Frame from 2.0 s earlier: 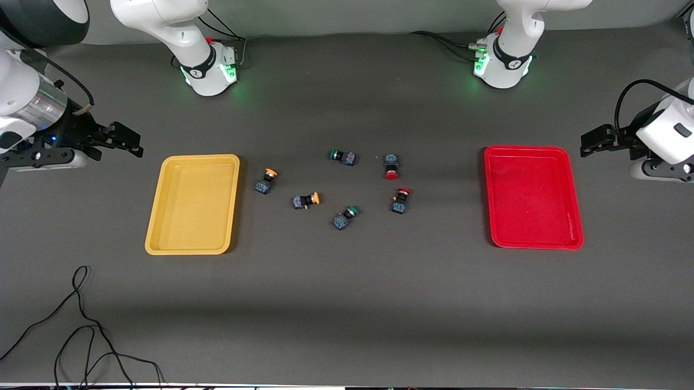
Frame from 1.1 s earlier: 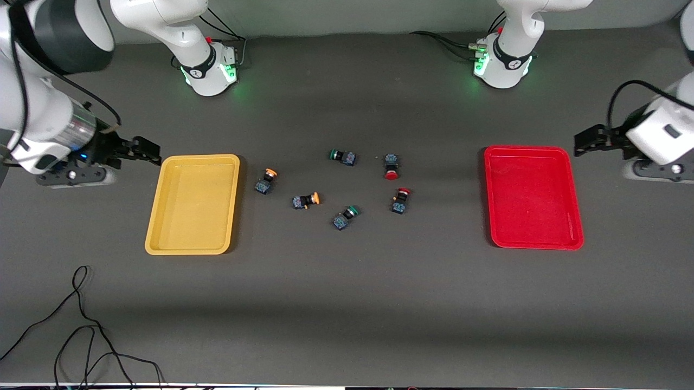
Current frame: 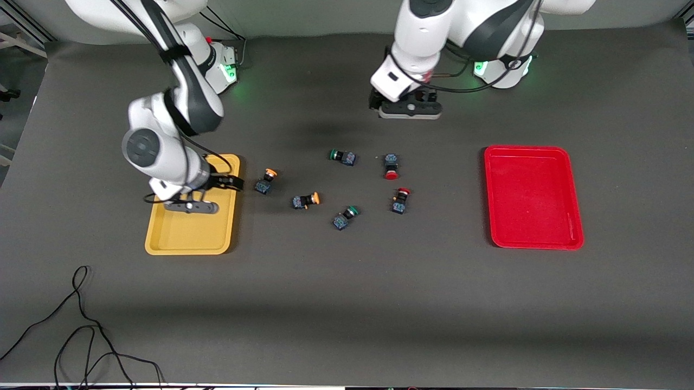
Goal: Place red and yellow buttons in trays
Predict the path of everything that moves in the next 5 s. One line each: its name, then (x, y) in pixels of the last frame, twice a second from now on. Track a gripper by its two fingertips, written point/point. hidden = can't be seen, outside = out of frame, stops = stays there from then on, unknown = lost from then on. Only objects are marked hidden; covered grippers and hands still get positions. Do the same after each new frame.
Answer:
yellow push button: (266, 181) (266, 181) (266, 181) (266, 181) (258, 181) (198, 181) (184, 188) (188, 193) hidden hidden (190, 194)
red push button: (391, 167) (391, 167) (391, 167) (391, 167) (394, 171) (410, 175) (504, 185) (523, 197) (522, 202) stops
robot's left gripper: (381, 115)/(415, 116) (378, 135)/(409, 135) (381, 151)/(408, 151) (380, 157)/(403, 157) (386, 165)/(398, 164) (399, 170)/(413, 167) (493, 180)/(508, 177) (530, 195)/(543, 193) (515, 197)/(534, 195) (524, 197)/(557, 194) (438, 190)/(471, 186)
robot's right gripper: (209, 187)/(239, 189) (239, 188)/(266, 193) (247, 185)/(273, 191) (256, 185)/(273, 189) (256, 187)/(267, 189) (195, 184)/(207, 187) (177, 194)/(188, 196) (175, 196)/(196, 199) (190, 201)/(216, 207) (250, 192)/(275, 207) (291, 198)/(312, 215)

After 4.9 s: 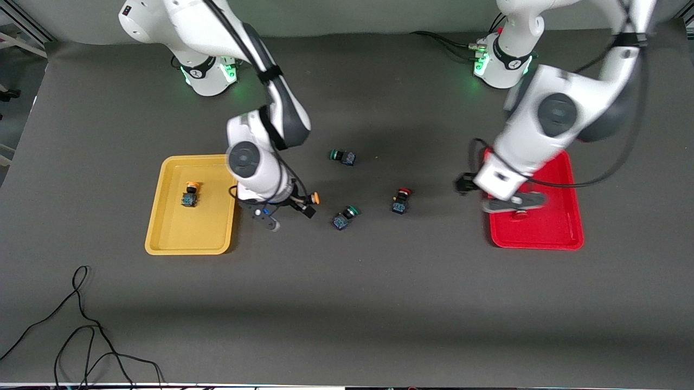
yellow push button: (306, 200) (306, 200) (306, 200) (306, 200) (283, 202) (231, 209) (213, 208) (203, 209) stops
red push button: (400, 200) (400, 200) (400, 200) (400, 200) hidden hidden hidden (552, 199) stops
robot's left gripper: (462, 193)/(495, 189) (396, 188)/(427, 185) (389, 194)/(417, 194) (395, 201)/(408, 200) (402, 209)/(413, 206) (472, 198)/(486, 195) (567, 196)/(580, 195) (545, 196)/(559, 196) (568, 195)/(602, 193) (615, 173)/(657, 172) (599, 150)/(646, 153)
robot's right gripper: (287, 196)/(309, 213) (289, 202)/(309, 219) (290, 197)/(310, 214) (294, 200)/(306, 210) (274, 204)/(287, 211) (215, 216)/(230, 219) (201, 214)/(217, 215) (190, 215)/(206, 216) (186, 215)/(210, 217) (183, 220)/(211, 221) (157, 216)/(186, 215)

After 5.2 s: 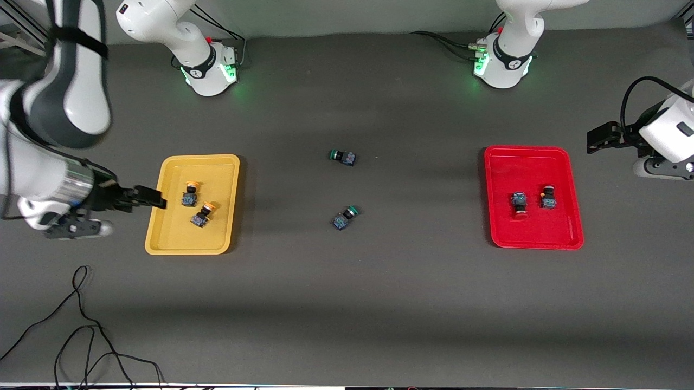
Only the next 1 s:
robot's right gripper: (134, 209)/(166, 205) (96, 175)/(133, 171) (85, 159)/(124, 155)

